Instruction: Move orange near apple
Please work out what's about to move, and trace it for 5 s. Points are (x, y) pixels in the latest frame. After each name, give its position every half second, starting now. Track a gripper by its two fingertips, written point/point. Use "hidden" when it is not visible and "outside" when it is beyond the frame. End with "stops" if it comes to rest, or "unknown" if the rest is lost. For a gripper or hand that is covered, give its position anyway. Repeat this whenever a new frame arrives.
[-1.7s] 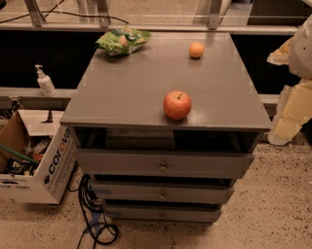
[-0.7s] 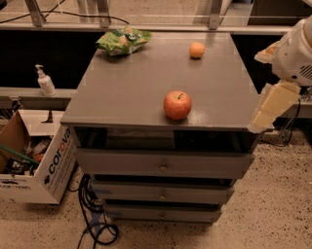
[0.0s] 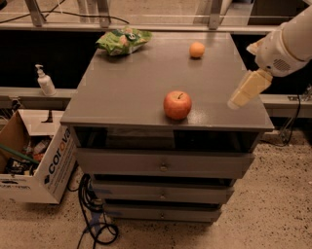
robot gripper: (232, 105)/(248, 49) (227, 100)/(246, 49) (222, 99)/(244, 52) (212, 91)/(238, 52) (204, 85)/(233, 51) (198, 79)/(229, 50) (194, 75)/(225, 49) (190, 72)/(221, 48) (186, 69)/(216, 47) (183, 65)/(211, 45) (182, 61)/(209, 41)

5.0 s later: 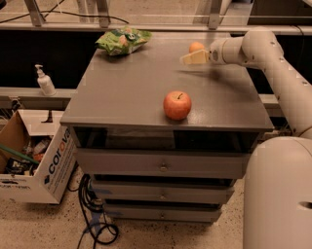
robot gripper: (182, 61)/(209, 41) (185, 55)/(206, 40) (188, 49)/(204, 40) (191, 46)/(204, 39) (196, 47)/(206, 41) (201, 48)/(208, 43) (202, 51)/(209, 45) (201, 54)/(208, 48) (195, 61)/(206, 50) (192, 65)/(215, 46) (187, 64)/(214, 43)

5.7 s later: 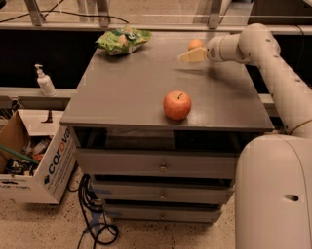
orange: (196, 47) (196, 47) (189, 47) (187, 46) (190, 43) (196, 45) (205, 56) (218, 70) (226, 82) (212, 95) (195, 106)
red apple: (177, 105) (177, 105) (177, 105) (177, 105) (177, 105) (177, 105) (177, 105) (177, 105) (177, 105) (175, 105) (170, 105)
robot gripper: (179, 59)/(207, 40) (176, 58)/(203, 40) (178, 54)/(191, 43) (179, 52)/(190, 42) (183, 49)/(194, 39) (190, 52)/(201, 41) (200, 65)/(210, 52) (214, 79)/(223, 65) (222, 91)/(231, 76) (211, 105)/(216, 86) (195, 118)/(198, 97)

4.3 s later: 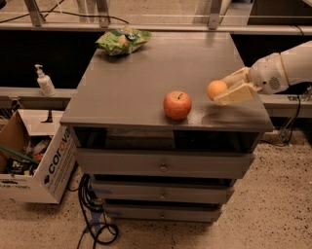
orange: (217, 91) (200, 103) (191, 107) (186, 107) (183, 106) (182, 105) (184, 104) (188, 104) (196, 104) (200, 104) (196, 104)
red apple: (177, 105) (171, 105) (167, 104) (162, 103) (159, 103) stops
robot gripper: (216, 101)/(222, 83) (200, 114)/(204, 93) (191, 118)/(195, 97) (186, 119)/(189, 97) (183, 117)/(187, 96) (182, 118)/(186, 93) (184, 122)/(188, 89) (189, 125)/(193, 84) (199, 123)/(205, 79) (210, 121)/(218, 75) (220, 119)/(230, 74)

